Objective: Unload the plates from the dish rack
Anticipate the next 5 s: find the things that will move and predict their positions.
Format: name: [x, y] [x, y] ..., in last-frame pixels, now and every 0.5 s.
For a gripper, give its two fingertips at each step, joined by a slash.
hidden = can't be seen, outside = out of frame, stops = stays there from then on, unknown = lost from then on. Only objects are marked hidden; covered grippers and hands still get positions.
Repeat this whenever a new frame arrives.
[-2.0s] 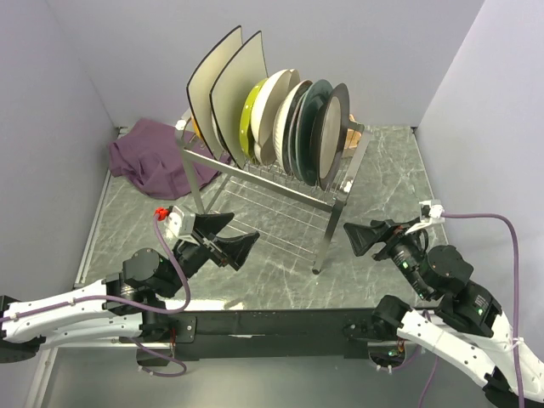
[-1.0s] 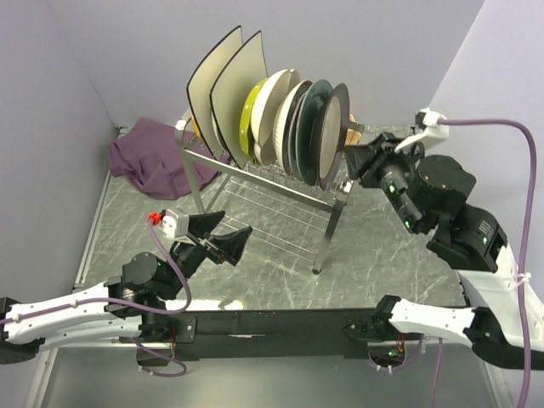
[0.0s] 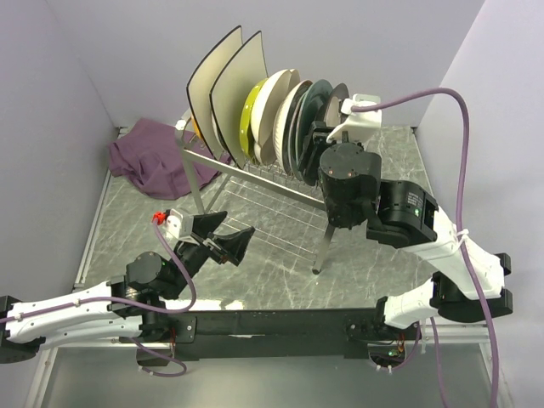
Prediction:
dark-rimmed cream plate: [330, 136] [330, 136] [335, 134] [336, 130] [351, 120] [379, 104] [419, 97] [480, 158] [406, 212] [409, 210] [413, 197]
robot's left gripper: [228, 212]/[254, 226] [232, 214]/[259, 228] [234, 214]/[260, 228] [234, 214]/[261, 228] [235, 214]/[262, 228] stops
robot's right gripper: [306, 135]/[327, 137] [308, 140]/[322, 141] [318, 141]/[319, 142] [323, 139]/[324, 139] [336, 130]/[338, 130] [356, 114]/[358, 114] [399, 101]/[401, 102] [456, 149]/[458, 150] [390, 193]/[392, 194] [393, 189]/[395, 190] [402, 180]/[403, 181]

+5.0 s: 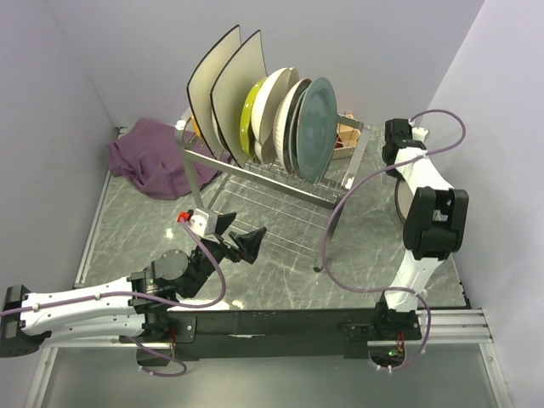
dark-rimmed cream plate: [413, 196] [412, 180] [409, 173] [406, 168] [403, 165] [402, 166] [391, 176] [390, 176] [388, 176] [387, 174] [388, 169]
robot's right gripper: [402, 178]/[403, 179] [401, 170]/[402, 170] [395, 165]/[399, 167] [383, 154]/[389, 156] [378, 154]/[385, 156] [373, 155]/[383, 157] [359, 163]/[371, 168] [359, 160]/[372, 168] [387, 168]/[398, 185] [386, 184]/[394, 203] [393, 179]/[401, 197]

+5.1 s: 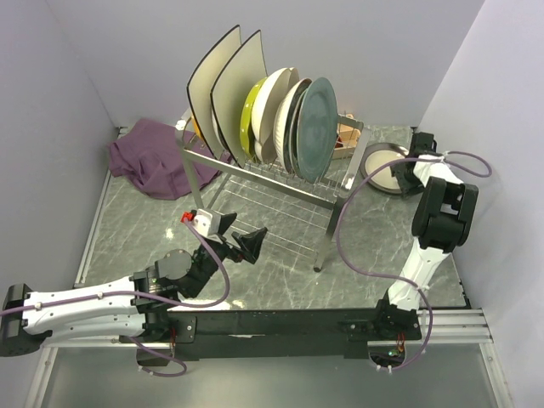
robot's left gripper: [237, 214]/[266, 227] [235, 213]/[263, 225] [232, 212]/[262, 224] [236, 215]/[263, 228] [227, 215]/[254, 227] stops
robot's right gripper: [395, 176]/[403, 194] [398, 153]/[411, 172] [387, 119]/[409, 133] [305, 170]/[331, 166] [295, 161]/[323, 159] [284, 147]/[309, 147] [293, 142]/[311, 143] [290, 142]/[312, 142] [296, 134]/[320, 134] [302, 127]/[326, 128] [307, 133]/[326, 135]

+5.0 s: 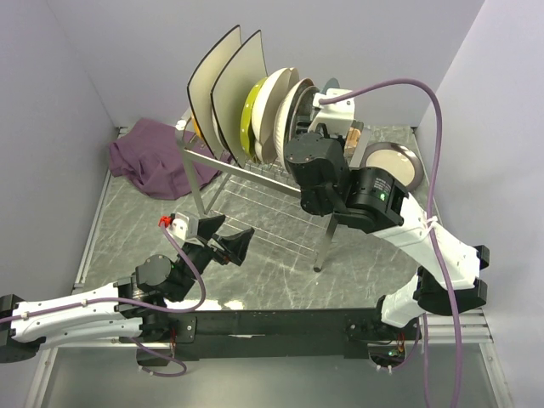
dark teal plate: [324, 130] [327, 130] [328, 130] [334, 125] [339, 120] [349, 110] [359, 88] [381, 80] [399, 97] [418, 113] [421, 124]
robot's right gripper: [307, 132]/[326, 134] [309, 136]/[322, 138] [311, 137]/[317, 137] [310, 136]/[316, 136] [315, 129]/[321, 129] [333, 119]/[339, 120] [338, 98]/[344, 98] [362, 75]/[368, 76] [389, 74]/[394, 75] [410, 98]/[415, 99] [406, 113]/[410, 114]

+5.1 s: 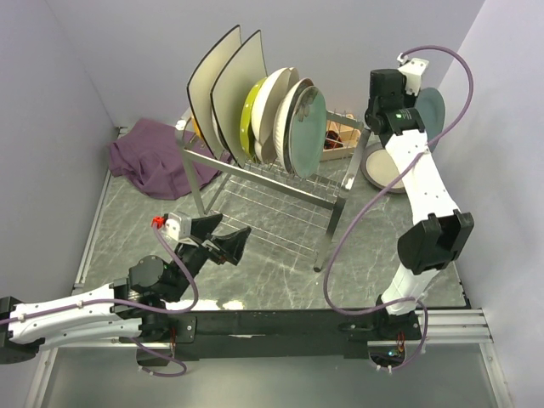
dark teal plate: [418, 125] [412, 131] [406, 130] [399, 137] [392, 143] [388, 150] [388, 155] [388, 157] [388, 159] stops
robot's right gripper: [408, 114]/[411, 116] [406, 129]/[409, 130] [402, 123]/[405, 123] [391, 134]/[394, 134] [385, 140]/[388, 140] [375, 142]/[383, 142] [368, 151]/[377, 151] [363, 152]/[375, 152] [360, 154]/[375, 154] stops

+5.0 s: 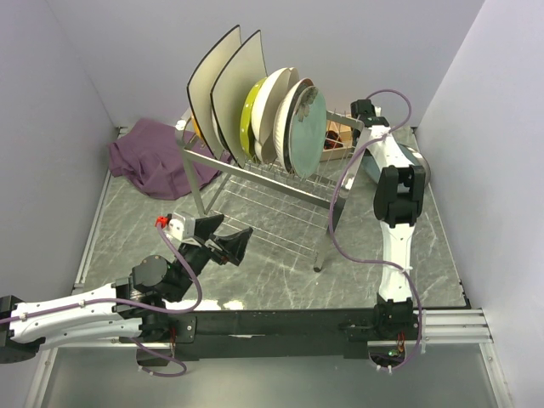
robot's right gripper: [362, 156]/[375, 157] [366, 155]/[383, 157] [364, 158]/[381, 160] [365, 158]/[381, 160] [363, 159]/[379, 160] [370, 158]/[385, 160] [364, 145]/[377, 149] [370, 132]/[377, 135] [398, 178]/[398, 178] [391, 195]/[392, 196] [399, 190]/[399, 191]

